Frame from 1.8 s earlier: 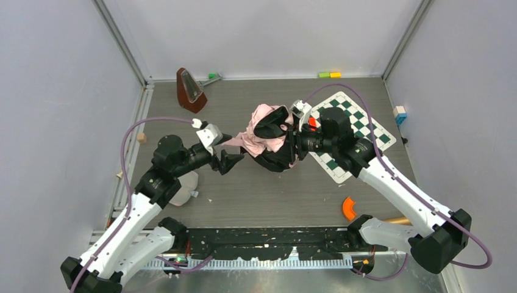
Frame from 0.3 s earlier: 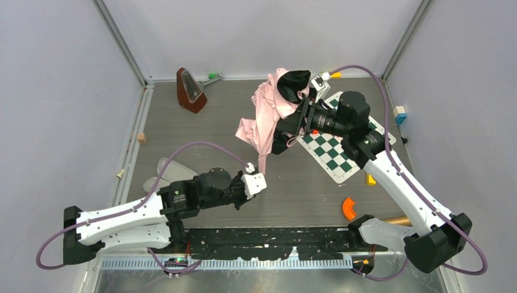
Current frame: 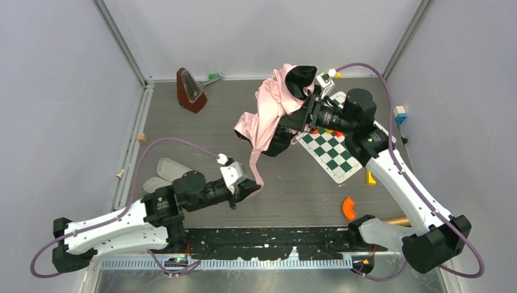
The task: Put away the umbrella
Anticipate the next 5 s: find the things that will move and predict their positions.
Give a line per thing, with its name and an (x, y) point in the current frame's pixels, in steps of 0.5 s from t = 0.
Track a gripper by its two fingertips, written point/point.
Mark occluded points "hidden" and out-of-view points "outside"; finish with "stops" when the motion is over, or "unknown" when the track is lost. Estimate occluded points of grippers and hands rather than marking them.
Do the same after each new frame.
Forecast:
pink and black folding umbrella: (275, 111) (278, 115) (281, 121) (286, 124) (283, 124) (281, 118) (268, 125) (259, 147) (254, 160) (253, 168) (258, 174)
robot's left gripper: (260, 184)/(261, 184) (258, 184)/(264, 197) (233, 163)/(248, 167) (264, 156)/(275, 141) (267, 135)/(274, 117) (278, 125)/(283, 112) (267, 124)/(268, 120) (251, 149)/(253, 144) (253, 153)/(256, 147) (255, 162)/(258, 157) (253, 176)/(265, 157)
robot's right gripper: (277, 121)/(281, 120) (281, 127)/(283, 126) (286, 133)/(289, 131) (285, 137)/(289, 135) (282, 142)/(283, 143) (275, 138)/(272, 144) (271, 140)/(273, 148) (273, 162)/(292, 148) (251, 177)/(267, 154) (261, 172)/(265, 164) (264, 176)/(271, 170)

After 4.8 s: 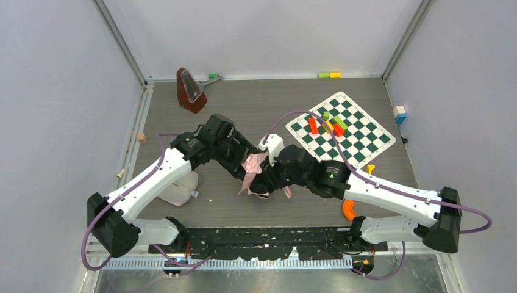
pink and black folding umbrella: (258, 173) (258, 177) (259, 181) (262, 187) (266, 165) (272, 125) (279, 120) (279, 126) (279, 132) (273, 152) (264, 179)
robot's left gripper: (254, 172)/(264, 157) (251, 184)/(266, 162) (253, 183)/(267, 161) (257, 184)/(262, 175) (256, 175)/(260, 168) (258, 127)/(260, 121) (267, 116)/(268, 111) (270, 111)/(271, 105) (266, 134)/(268, 128) (256, 165)/(258, 160) (256, 182)/(258, 177)
robot's right gripper: (264, 176)/(271, 169) (262, 180)/(268, 175) (259, 175)/(264, 174) (263, 187)/(267, 187) (285, 168)/(294, 171) (293, 169)/(295, 188) (262, 150)/(260, 173) (252, 160)/(252, 162) (269, 149)/(269, 149) (276, 130)/(276, 131) (266, 151)/(266, 151)

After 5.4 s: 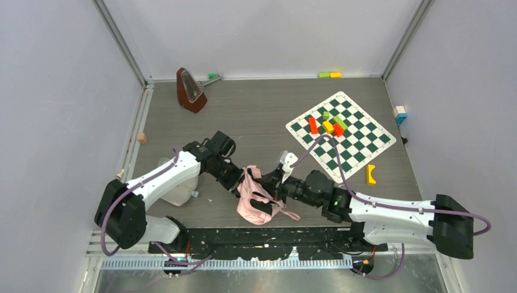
pink and black folding umbrella: (258, 198) (259, 206) (258, 203) (259, 200) (260, 198) (258, 204) (259, 206) (264, 204) (288, 187) (280, 189) (272, 195)
robot's left gripper: (253, 195)/(256, 191) (254, 206)/(256, 202) (249, 203)/(253, 200) (253, 202)/(255, 200) (255, 196)/(257, 195) (255, 200)/(258, 198) (258, 200)/(260, 198) (266, 195)/(268, 194) (268, 190)/(269, 188) (262, 189)/(264, 187) (255, 195)/(257, 193)
robot's right gripper: (253, 180)/(253, 180) (257, 198)/(258, 198) (257, 195)/(258, 194) (259, 196)/(259, 196) (264, 189)/(264, 189) (257, 188)/(257, 188) (248, 194)/(248, 194) (242, 201)/(243, 200) (240, 205)/(241, 204) (288, 154)/(306, 154) (285, 184)/(303, 184)

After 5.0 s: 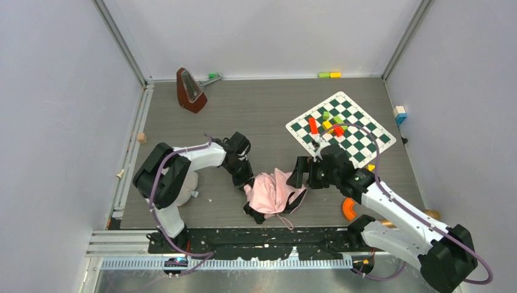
pink and black folding umbrella: (273, 195) (266, 198) (262, 201) (263, 201) (264, 200) (265, 199) (266, 197) (268, 193) (266, 193) (260, 195) (256, 197)
robot's left gripper: (255, 194)/(258, 193) (254, 195)/(257, 194) (252, 197)/(255, 195) (244, 200)/(256, 194) (234, 191)/(256, 184) (235, 197)/(256, 196) (246, 191)/(257, 190) (245, 194)/(246, 194) (241, 195)/(241, 195) (252, 191)/(253, 191) (253, 190)/(259, 189)
robot's right gripper: (287, 183)/(306, 182) (265, 202)/(274, 201) (252, 203)/(267, 197) (259, 203)/(263, 201) (261, 201)/(264, 200) (261, 201)/(264, 199) (264, 198)/(269, 196) (278, 179)/(293, 175) (287, 184)/(304, 184) (267, 194)/(271, 193) (261, 196)/(262, 196)

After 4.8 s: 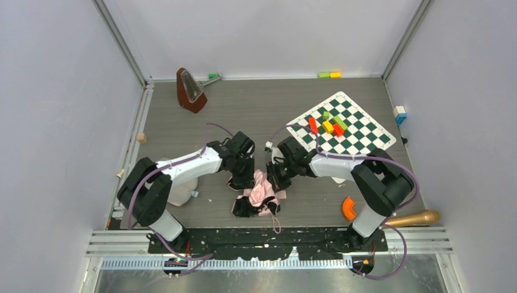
pink and black folding umbrella: (258, 196) (254, 200) (254, 201) (252, 204) (255, 206) (259, 206) (260, 205) (262, 204) (263, 195) (270, 190) (266, 189)
robot's left gripper: (255, 189)/(257, 189) (250, 193)/(262, 192) (253, 195)/(257, 195) (252, 201)/(253, 201) (256, 206)/(256, 206) (260, 206)/(261, 206) (260, 205)/(261, 205) (260, 203)/(260, 203) (263, 193)/(264, 193) (263, 186)/(264, 186) (267, 188)/(268, 188)
robot's right gripper: (264, 195)/(265, 195) (257, 200)/(257, 201) (256, 200)/(258, 201) (264, 177)/(271, 178) (278, 199)/(292, 199) (276, 210)/(288, 209) (274, 209)/(280, 208) (279, 207)/(279, 207) (294, 197)/(295, 197) (311, 191)/(311, 191) (286, 184)/(287, 184)

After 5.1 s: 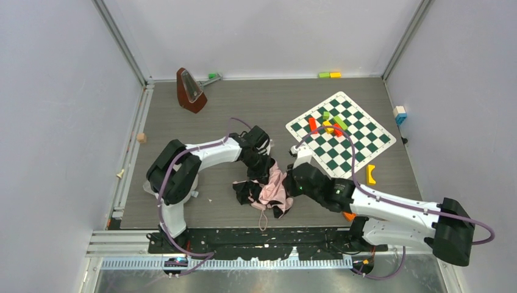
robot's left gripper: (268, 187)/(268, 187) (265, 185)/(266, 185) (265, 185)/(265, 185) (265, 184)/(270, 185) (263, 181)/(273, 183) (260, 177)/(271, 176) (260, 179)/(269, 179) (261, 176)/(261, 176) (259, 176)/(260, 176) (259, 177)/(260, 177) (258, 182)/(259, 182)
robot's right gripper: (284, 182)/(285, 182) (261, 172)/(261, 172) (273, 168)/(273, 168) (280, 164)/(280, 164) (265, 165)/(265, 165) (264, 171)/(264, 171) (261, 168)/(261, 168) (257, 157)/(270, 157) (293, 185)/(313, 186) (262, 190)/(281, 188) (253, 196)/(272, 183)

